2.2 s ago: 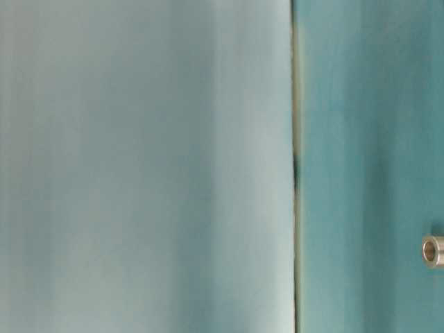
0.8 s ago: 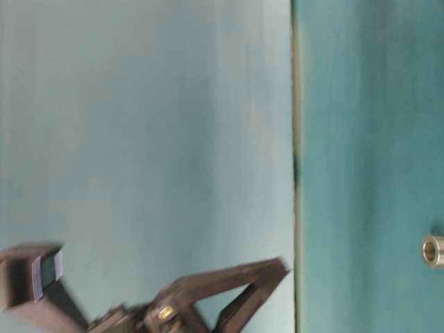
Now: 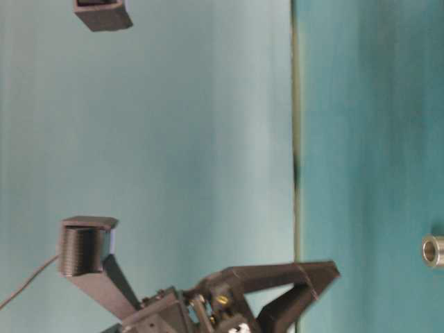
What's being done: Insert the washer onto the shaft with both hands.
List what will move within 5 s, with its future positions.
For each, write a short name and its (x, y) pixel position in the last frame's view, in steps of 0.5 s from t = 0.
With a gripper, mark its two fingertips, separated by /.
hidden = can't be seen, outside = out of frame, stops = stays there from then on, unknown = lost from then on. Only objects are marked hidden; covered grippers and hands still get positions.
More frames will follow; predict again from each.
left gripper: (338, 272)/(333, 264) (391, 273)/(357, 256) (424, 262)/(393, 248) (443, 254)/(419, 240) (443, 253)/(421, 239) (443, 253)/(421, 240) (443, 254)/(421, 240) (443, 254)/(421, 241) (443, 254)/(421, 241) (443, 255)/(424, 243) (443, 258)/(430, 249)
right gripper: outside outside outside (420, 0)/(394, 0) (443, 0)/(422, 0) (443, 0)/(430, 0) (443, 0)/(430, 0) outside outside outside outside

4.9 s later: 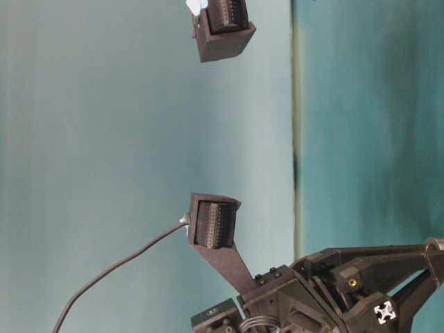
silver metal washer: (437, 253) (435, 256) (391, 242) (320, 209) (295, 197) (304, 194) (334, 157) (350, 131) (358, 117) (364, 107) (379, 92)
threaded steel shaft: hidden hidden (423, 12) (389, 25) (366, 39) (375, 35) (407, 41) (404, 58) (386, 78) (385, 85) (386, 88)
left gripper: (443, 257)/(430, 248) (443, 261)/(430, 252) (403, 248)/(391, 239) (333, 215)/(322, 209) (308, 200)/(298, 196) (318, 197)/(308, 193) (349, 160)/(338, 156) (365, 133)/(354, 130) (372, 118)/(361, 115) (378, 106)/(368, 103) (395, 86)/(384, 86)
right gripper: outside outside (438, 0)/(422, 6) (414, 9)/(395, 16) (390, 25)/(373, 30) (401, 17)/(384, 24) (433, 23)/(415, 30) (431, 44)/(413, 48) (414, 67)/(395, 68) (414, 74)/(395, 74) (415, 77)/(395, 77)

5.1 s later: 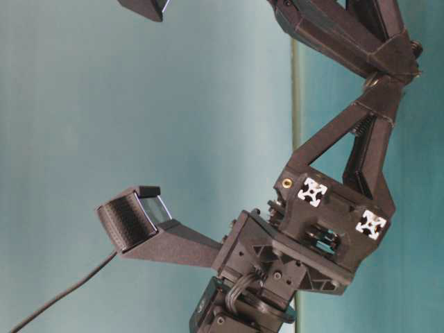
left gripper: (398, 82)/(386, 83) (400, 87)/(385, 89) (401, 94)/(383, 97) (364, 172)/(353, 166) (351, 282)/(325, 263) (340, 299)/(315, 276) stops

